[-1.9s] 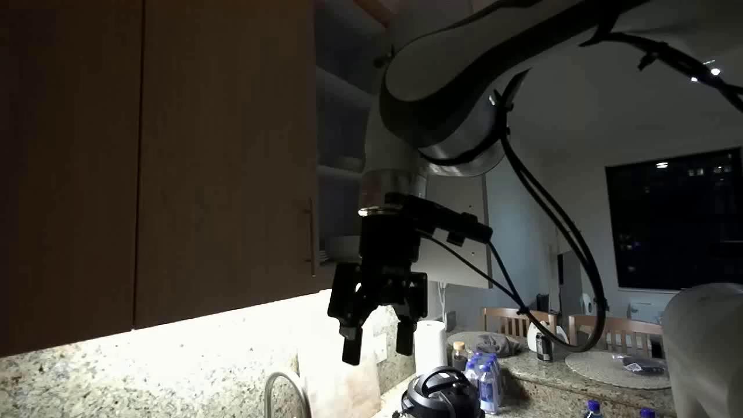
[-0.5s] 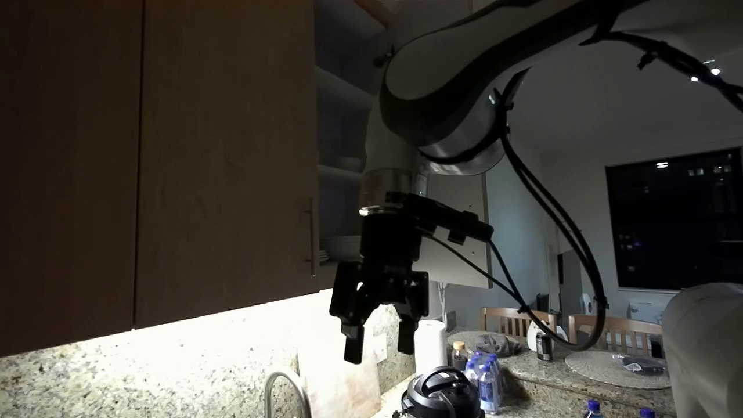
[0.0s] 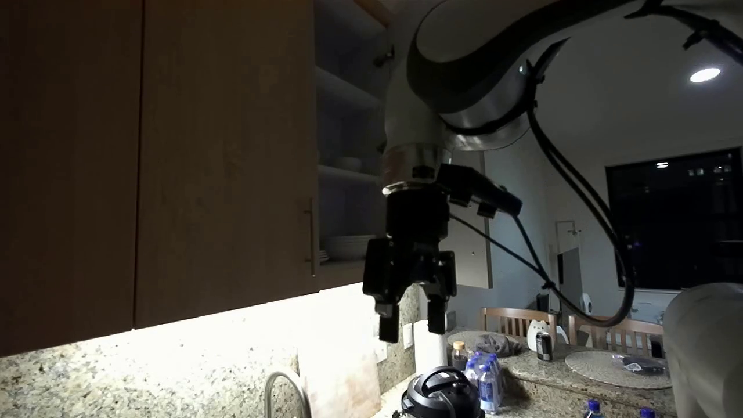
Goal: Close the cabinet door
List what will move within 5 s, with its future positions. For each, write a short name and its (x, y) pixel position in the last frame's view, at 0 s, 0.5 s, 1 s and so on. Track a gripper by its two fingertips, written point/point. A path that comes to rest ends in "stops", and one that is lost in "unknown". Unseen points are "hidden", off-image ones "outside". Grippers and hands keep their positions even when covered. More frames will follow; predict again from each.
gripper: (435, 332)/(390, 340) (474, 267)/(435, 273) (512, 194)/(470, 194) (560, 127)/(515, 122) (591, 100)/(542, 99) (587, 98)/(539, 97) (589, 86)/(542, 83) (555, 117)/(513, 116) (564, 145)/(521, 146) (560, 154)/(520, 156) (543, 153)/(523, 154)

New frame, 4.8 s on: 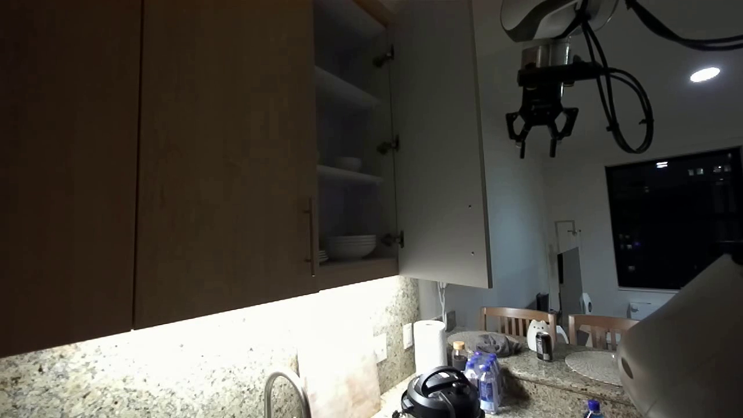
wooden cabinet door: (439, 138) (439, 138) (439, 138) (439, 138) (439, 138) (438, 138) (437, 138) (433, 138) (428, 139) (422, 139) (411, 139)
gripper: (552, 157)/(523, 158) (524, 149)/(517, 149) (504, 154)/(501, 154) (502, 149)/(499, 149) (495, 147)/(492, 147) (487, 145)/(484, 145) (484, 144)/(481, 144) (477, 139)/(474, 139) (467, 136)/(464, 136) (456, 135)/(453, 135) (436, 134)/(433, 134)

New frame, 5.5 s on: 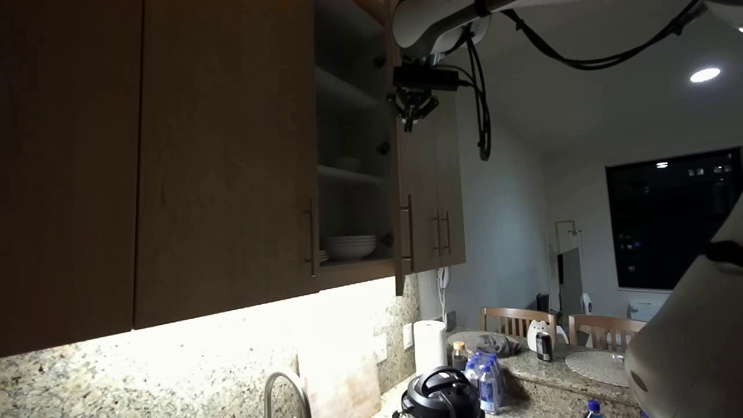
wooden cabinet door: (398, 139) (383, 140) (376, 141) (369, 142) (365, 142) (361, 143) stops
gripper: (409, 130)/(406, 130) (379, 126)/(376, 126) (371, 126)/(368, 126) (392, 132)/(389, 132) (408, 144)/(405, 144) (437, 158)/(424, 158) (463, 163)/(439, 163) (475, 180)/(449, 182) (482, 189)/(455, 189) (474, 205)/(446, 207) (462, 221)/(430, 224)

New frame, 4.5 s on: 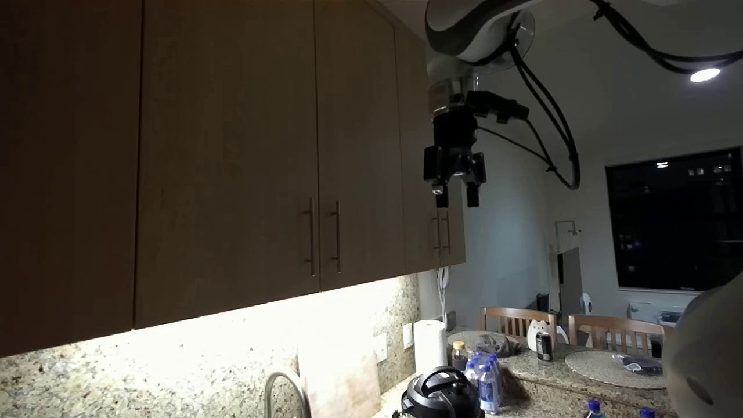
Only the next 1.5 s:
gripper: (473, 206)/(444, 208) (462, 222)/(430, 225) (466, 233)/(433, 237) (468, 234)/(434, 238)

